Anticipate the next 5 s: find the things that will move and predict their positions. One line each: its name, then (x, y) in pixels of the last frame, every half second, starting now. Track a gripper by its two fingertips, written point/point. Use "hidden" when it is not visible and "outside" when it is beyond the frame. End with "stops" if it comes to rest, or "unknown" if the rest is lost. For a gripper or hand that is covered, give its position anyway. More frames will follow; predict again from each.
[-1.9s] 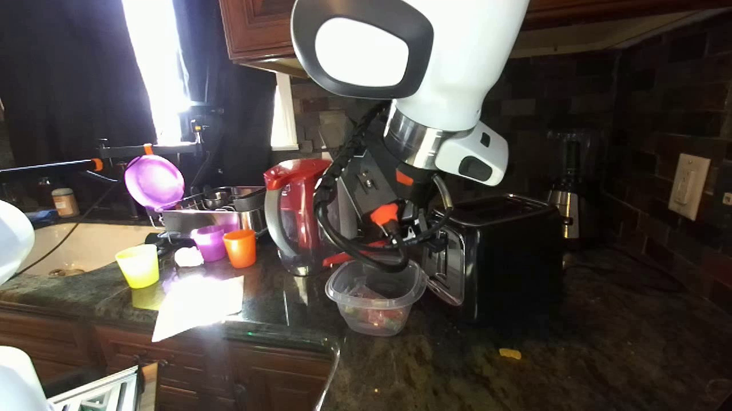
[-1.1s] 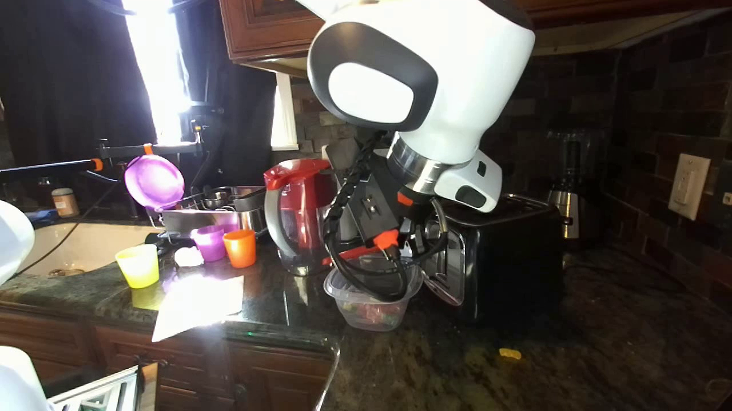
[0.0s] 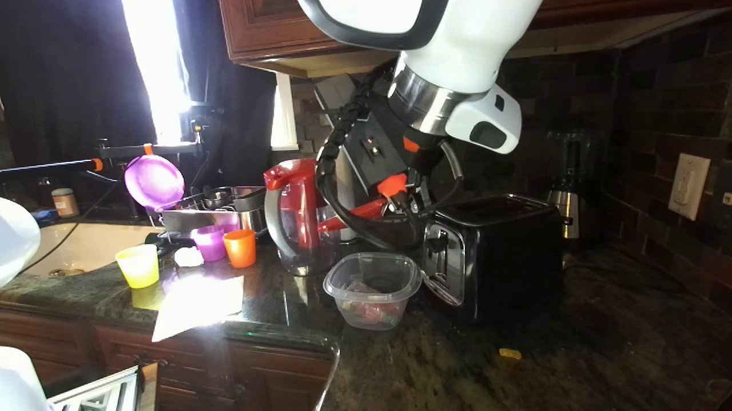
red plastic lid: (359, 213) (381, 212) (399, 228) (451, 261) (455, 303) (457, 343) hidden hidden (480, 380) stops
gripper: (386, 215)/(382, 208) (394, 209)/(391, 201) (395, 232)/(394, 222) (418, 267)/(420, 255) (416, 307)/(420, 295) (418, 346)/(423, 333) (440, 371)/(445, 359) (449, 393)/(457, 372) (440, 405)/(461, 339) (395, 342)/(399, 283) (345, 274)/(335, 241)

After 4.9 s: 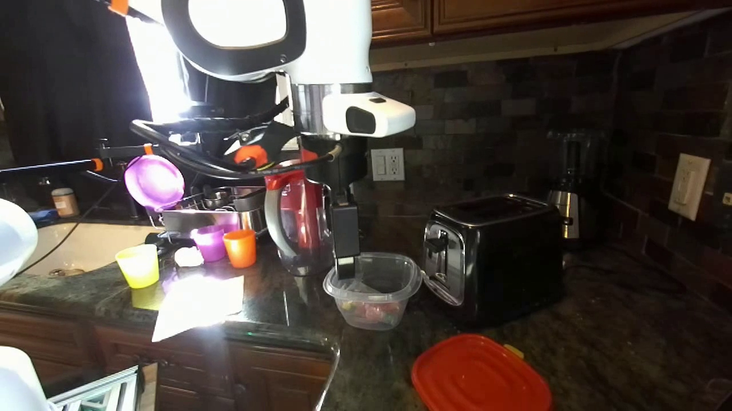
clear bag of colourful candy: (371, 308) (371, 308) (371, 308) (371, 308) (371, 309) (372, 310) (373, 313) (371, 312) (371, 308) (371, 293) (371, 269)
gripper: (347, 279)/(339, 244) (345, 258)/(325, 237) (376, 267)/(352, 248) (382, 285)/(360, 264) (385, 299)/(365, 276) (385, 309)/(367, 284) (387, 312)/(371, 287) (386, 311)/(378, 299) (386, 302)/(384, 299) (388, 291)/(386, 289) (384, 263)/(383, 261)

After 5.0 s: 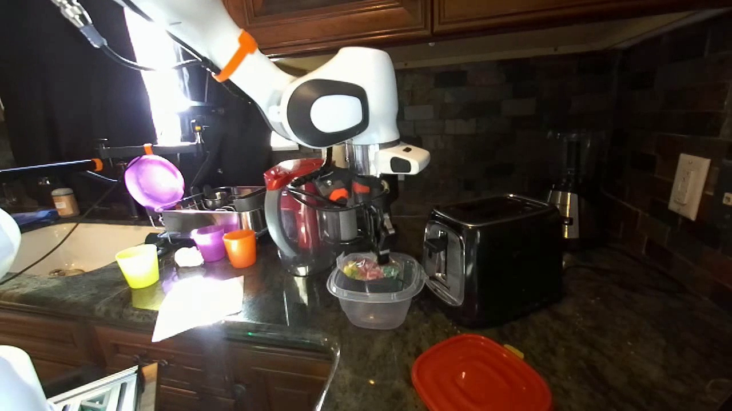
clear bag of colourful candy: (371, 269) (359, 242) (352, 234) (345, 283) hidden hidden hidden hidden hidden hidden hidden
gripper: (384, 263)/(383, 261) (374, 236)/(373, 234) (369, 226)/(368, 224) (369, 271)/(367, 268) (369, 356)/(367, 351) outside outside (464, 402)/(409, 351) (484, 394)/(422, 341) outside/(435, 359) outside/(455, 378)

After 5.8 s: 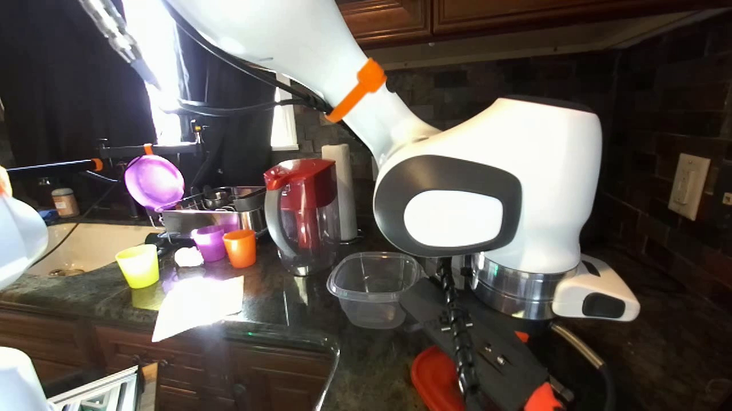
red plastic lid: (480, 380) (476, 378) (471, 376) (469, 375) (450, 371) (431, 368) (403, 355) (375, 327) (372, 293) (368, 259) (366, 253)
gripper: outside/(475, 393) outside/(480, 390) outside/(504, 410) outside (514, 405)/(508, 400) (499, 400)/(493, 394) (468, 393)/(461, 388) (413, 340)/(408, 336) (376, 290)/(373, 287) (369, 269)/(368, 266) (363, 274)/(363, 271)

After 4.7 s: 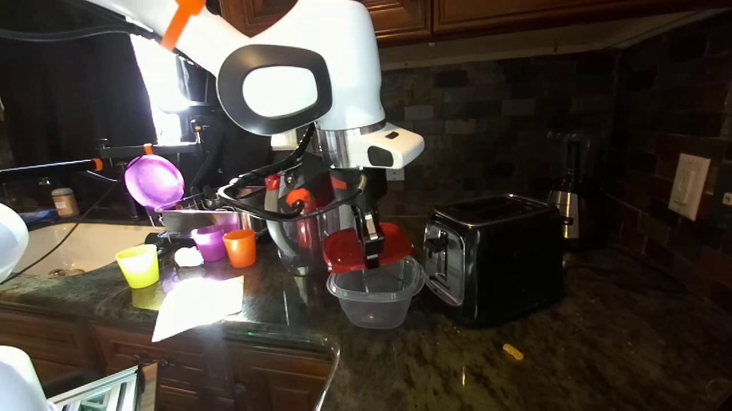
red plastic lid: (367, 248) (365, 255) (368, 261) (372, 266) (369, 270) (369, 271) stops
gripper: (373, 267)/(372, 264) (361, 276)/(361, 273) (360, 282)/(361, 279) (363, 286)/(364, 283) (361, 292)/(362, 289) (361, 294)/(362, 289) (357, 302)/(363, 279) (357, 294)/(360, 261) (370, 270)/(352, 242) (378, 240)/(345, 221) (374, 230)/(338, 213)

